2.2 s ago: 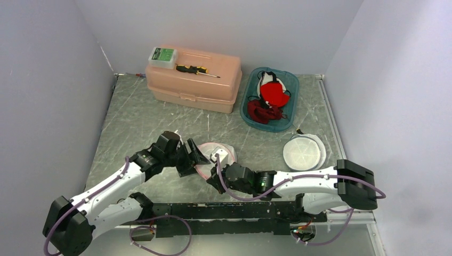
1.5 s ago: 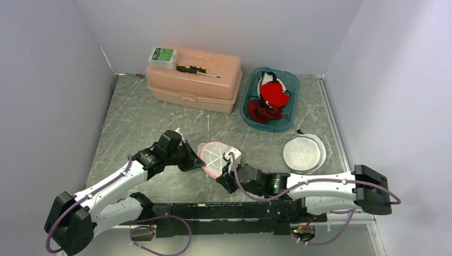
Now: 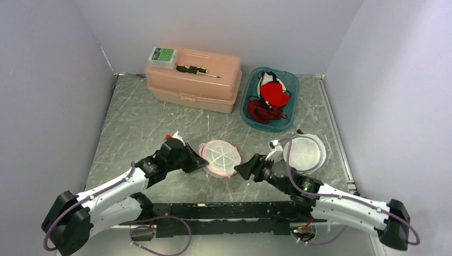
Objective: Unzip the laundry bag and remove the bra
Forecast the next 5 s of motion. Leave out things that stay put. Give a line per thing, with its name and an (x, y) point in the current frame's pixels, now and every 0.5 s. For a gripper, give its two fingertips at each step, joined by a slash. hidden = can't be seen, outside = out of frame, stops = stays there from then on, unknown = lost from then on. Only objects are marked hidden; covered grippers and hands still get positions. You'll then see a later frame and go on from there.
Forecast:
white mesh laundry bag with pink trim: (220, 158) (221, 158) (221, 153) (213, 151) (202, 160) (195, 158) (197, 158) (200, 158) (204, 158) (210, 159) (211, 159)
black bra: hidden hidden hidden (207, 158) (199, 172) (192, 170) (195, 168) (198, 167) (202, 165) (208, 165) hidden
robot's left gripper: (207, 162)/(207, 162) (209, 162)/(209, 162) (207, 166)/(211, 163) (170, 151)/(186, 144) (152, 148)/(170, 141) (158, 153)/(177, 148) (174, 162)/(193, 161) (175, 163)/(193, 162) (179, 163)/(193, 160) (193, 167)/(198, 166) (200, 163)/(200, 163)
robot's right gripper: (235, 167)/(245, 167) (232, 166)/(239, 171) (233, 163)/(233, 163) (215, 147)/(215, 147) (203, 154)/(203, 153) (221, 165)/(221, 164) (229, 163)/(236, 157) (211, 162)/(220, 153) (211, 170)/(218, 165) (219, 173)/(227, 168) (210, 159)/(223, 151)

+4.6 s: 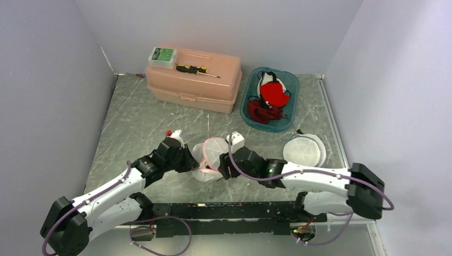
white mesh laundry bag with pink trim: (211, 159) (211, 160) (211, 160) (213, 161) (215, 161) (214, 162) (216, 162) (219, 161) (220, 154) (233, 148) (247, 144)
black bra: (210, 165) hidden hidden hidden (210, 165) (205, 166) (205, 166) (205, 166) (206, 162) (225, 156) (244, 150)
robot's left gripper: (197, 165)/(198, 164) (200, 163)/(200, 163) (200, 163)/(200, 163) (199, 164)/(201, 164) (187, 154)/(201, 152) (189, 160)/(204, 161) (185, 158)/(201, 160) (197, 159)/(199, 159) (199, 148)/(199, 148) (186, 150)/(202, 149) (206, 161)/(221, 157)
robot's right gripper: (218, 169)/(229, 163) (205, 157)/(219, 149) (211, 156)/(218, 151) (239, 148)/(240, 148) (243, 151)/(243, 151) (244, 155)/(245, 155) (248, 153)/(248, 153) (251, 152)/(251, 152) (253, 137)/(254, 136) (253, 132)/(253, 132) (262, 134)/(262, 134)

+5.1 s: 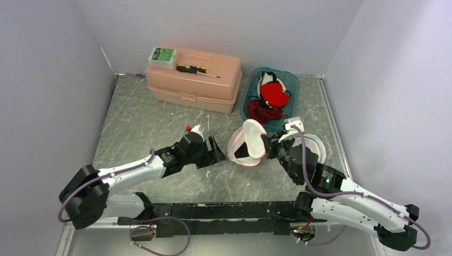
white mesh laundry bag with pink trim: (247, 144) (249, 145) (249, 145) (242, 127) (236, 135) (233, 146) (236, 155) stops
black bra: (244, 150) (244, 151) (244, 151) (236, 133) (225, 144) (220, 152) (220, 155) (219, 159) (218, 163) stops
robot's left gripper: (213, 162)/(226, 157) (226, 152)/(238, 147) (229, 155)/(232, 154) (224, 136)/(224, 136) (204, 154)/(204, 154) (198, 159)/(198, 159) (203, 162)/(203, 162) (203, 161)/(203, 161) (202, 164)/(202, 164) (204, 169)/(204, 169) (206, 170)/(206, 170)
robot's right gripper: (263, 134)/(263, 134) (262, 137)/(263, 137) (263, 138)/(263, 138) (262, 126)/(263, 126) (263, 123)/(263, 123) (266, 135)/(267, 135) (266, 146)/(279, 145) (223, 152)/(233, 146) (216, 168)/(222, 162) (219, 175)/(228, 167) (215, 172)/(226, 161)

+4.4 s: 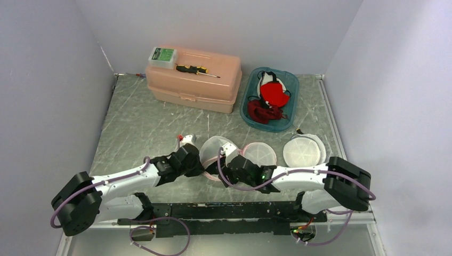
white mesh laundry bag with pink trim: (234, 158) (234, 156) (233, 155) (234, 154) (239, 154) (243, 155) (245, 155) (242, 156) (239, 157) stops
black bra: (217, 167) (218, 166) (218, 164) (221, 163) (231, 160) (240, 158) (243, 156) (232, 159) (226, 161) stops
robot's left gripper: (204, 169)/(204, 169) (206, 170)/(206, 170) (207, 168)/(207, 168) (207, 165)/(207, 165) (213, 158)/(213, 158) (219, 157)/(219, 157) (221, 158)/(221, 158) (216, 162)/(216, 162) (208, 168)/(208, 168) (211, 164)/(211, 164) (212, 165)/(212, 165)
robot's right gripper: (219, 176)/(228, 168) (215, 172)/(226, 161) (217, 163)/(220, 161) (223, 163)/(223, 163) (234, 161)/(234, 161) (244, 160)/(244, 160) (247, 158)/(247, 158) (243, 156)/(252, 154) (231, 150)/(247, 141) (228, 154)/(242, 150) (236, 156)/(249, 156)

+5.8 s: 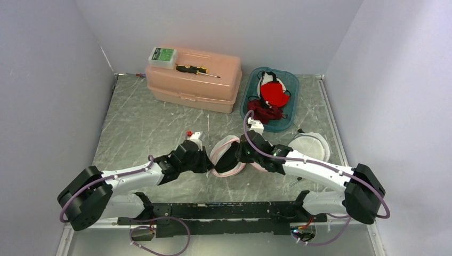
white mesh laundry bag with pink trim: (237, 156) (233, 155) (225, 152) (221, 149) (220, 144) (219, 139) stops
black bra: (228, 158) (228, 157) (228, 155) (236, 141) (254, 106) (272, 75) (280, 89) (271, 101) stops
robot's left gripper: (214, 166)/(214, 166) (215, 163)/(215, 163) (212, 161)/(217, 161) (202, 160)/(215, 159) (192, 159)/(206, 156) (182, 154)/(198, 149) (177, 160)/(193, 155) (174, 165)/(190, 159) (174, 165)/(190, 160) (179, 160)/(197, 156) (190, 147)/(205, 141)
robot's right gripper: (236, 154)/(238, 154) (234, 153)/(234, 153) (234, 149)/(234, 149) (237, 146)/(237, 146) (239, 132)/(240, 132) (284, 78)/(285, 78) (287, 88)/(288, 89) (281, 107)/(282, 108) (279, 98)/(288, 106) (251, 88)/(263, 91) (232, 146)/(245, 144)

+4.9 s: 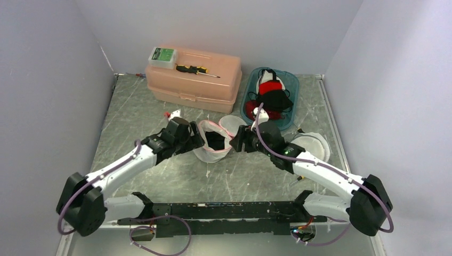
white mesh laundry bag with pink trim: (219, 139) (220, 140) (221, 140) (219, 142) (220, 143) (218, 146) (220, 149) (218, 149) (218, 147) (220, 144) (221, 144)
black bra: (215, 141) (214, 143) (214, 145) (215, 147) (214, 149) (214, 153) (218, 158) (216, 153) (217, 153) stops
robot's left gripper: (187, 148)/(204, 142) (199, 146)/(202, 144) (201, 152)/(201, 152) (204, 158)/(204, 158) (204, 166)/(204, 166) (205, 169)/(205, 169) (206, 171)/(206, 171) (206, 171)/(206, 171) (209, 170)/(209, 170) (214, 168)/(214, 168) (212, 169)/(212, 169)
robot's right gripper: (230, 141)/(243, 140) (231, 148)/(243, 147) (231, 152)/(241, 148) (216, 157)/(223, 153) (230, 167)/(238, 163) (207, 147)/(213, 144) (224, 159)/(233, 157) (223, 151)/(236, 150) (214, 150)/(226, 147) (216, 156)/(226, 155) (211, 150)/(221, 144)

